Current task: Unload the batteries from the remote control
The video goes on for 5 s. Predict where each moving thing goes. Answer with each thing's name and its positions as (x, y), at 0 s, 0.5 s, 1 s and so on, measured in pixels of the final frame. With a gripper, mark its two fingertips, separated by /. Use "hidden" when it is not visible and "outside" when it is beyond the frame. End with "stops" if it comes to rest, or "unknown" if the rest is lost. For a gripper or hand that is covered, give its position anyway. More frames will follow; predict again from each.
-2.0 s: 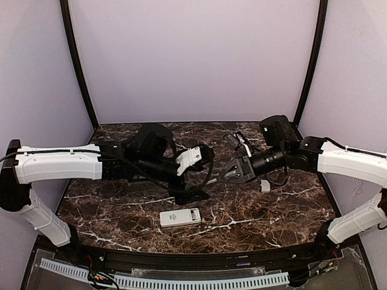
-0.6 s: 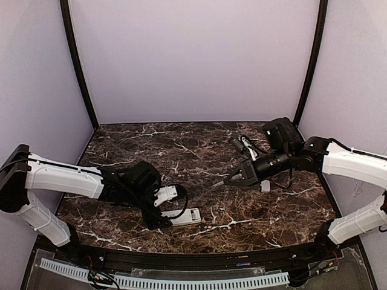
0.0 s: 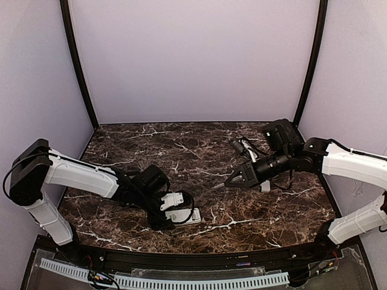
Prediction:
white remote control: (180, 217) (180, 215) (182, 199) (184, 189) (186, 180) (188, 176) (187, 180) (188, 182) stops
thin clear-handled screwdriver: (227, 183) (228, 184) (230, 180) (232, 171) (234, 161) (231, 154) (221, 159) (217, 165) (216, 168) (215, 171) (214, 173)
small battery: (193, 215) (193, 212) (194, 197) (196, 185) (198, 176) (200, 172) (200, 177) (201, 179) (201, 181) stops
robot's left gripper: (171, 209)/(174, 228) (174, 213)/(176, 225) (173, 202)/(174, 216) (169, 161)/(175, 177) (175, 168)/(179, 183) (177, 173)/(181, 188) (176, 172)/(180, 187) (177, 176)/(180, 191) stops
robot's right gripper: (226, 184)/(227, 184) (226, 186)/(227, 185) (228, 183)/(229, 183) (237, 170)/(238, 170) (242, 163)/(244, 163) (228, 155)/(230, 154) (216, 162)/(218, 162) (215, 167)/(217, 167) (215, 169)/(217, 169) (214, 172)/(216, 172) (213, 173)/(215, 173)

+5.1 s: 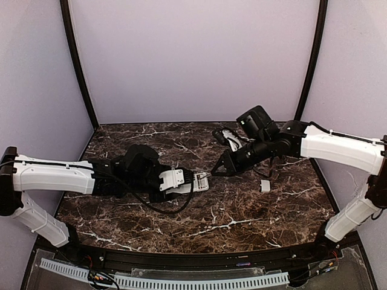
white remote control: (188, 185) (187, 187) (187, 185) (185, 187) (185, 186) (186, 185) (182, 179) (170, 177) (157, 190) (151, 197) (151, 199)
thin clear-handled screwdriver: (213, 173) (213, 178) (213, 177) (211, 179) (211, 179) (214, 176) (222, 167) (230, 162) (237, 168) (241, 172) (242, 173)
small battery: (201, 182) (198, 185) (199, 213) (193, 223) stops
robot's left gripper: (178, 178)/(181, 194) (178, 180)/(180, 197) (177, 179)/(180, 195) (177, 180)/(179, 196) (177, 179)/(179, 195) (176, 179)/(179, 194) (173, 173)/(177, 188) (151, 176)/(163, 186) (141, 191)/(155, 195) (143, 200)/(156, 203) (144, 203)/(157, 204)
robot's right gripper: (212, 174)/(214, 174) (212, 178)/(214, 177) (212, 176)/(214, 176) (211, 179)/(212, 179) (211, 179)/(213, 179) (214, 177)/(216, 177) (221, 166)/(222, 165) (229, 163)/(231, 163) (236, 169)/(238, 168) (240, 172)/(242, 172) (241, 174)/(243, 174)

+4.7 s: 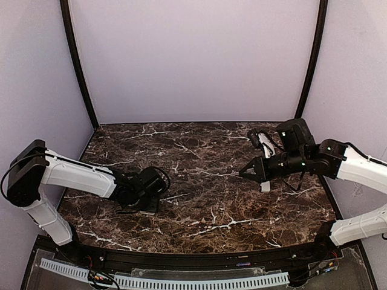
thin clear-handled screwdriver: (241, 173) (242, 173) (242, 173) (239, 175) (228, 183) (214, 194) (208, 199) (206, 197) (183, 192) (150, 190) (123, 191)
robot's left gripper: (143, 202)/(157, 204) (144, 203)/(158, 204) (142, 202)/(162, 204) (140, 194)/(162, 200) (146, 179)/(162, 193) (176, 183)/(183, 202) (196, 196)/(199, 208) (203, 203)/(204, 205) (179, 202)/(180, 203) (137, 197)/(138, 198) (119, 200)/(121, 200)
robot's right gripper: (241, 173)/(242, 173) (241, 174)/(243, 174) (242, 174)/(244, 174) (241, 175)/(243, 174) (228, 184)/(229, 183) (212, 197)/(213, 196) (206, 200)/(207, 199) (205, 200)/(206, 199) (204, 189)/(213, 185) (214, 179)/(224, 176) (215, 179)/(226, 176)

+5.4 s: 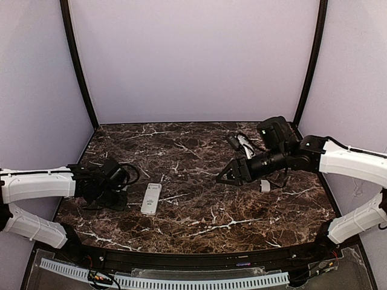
robot's left gripper: (121, 203)/(122, 203) (125, 209)/(127, 209) (124, 208)/(128, 209) (116, 204)/(133, 207) (105, 171)/(129, 177) (90, 154)/(112, 159) (86, 162)/(105, 164) (88, 159)/(106, 161) (87, 157)/(106, 158) stops
robot's right gripper: (217, 179)/(228, 177) (219, 180)/(230, 177) (220, 179)/(230, 176) (219, 178)/(234, 175) (230, 156)/(248, 152) (271, 137)/(293, 133) (286, 145)/(307, 143) (289, 155)/(310, 154) (290, 153)/(309, 152) stops

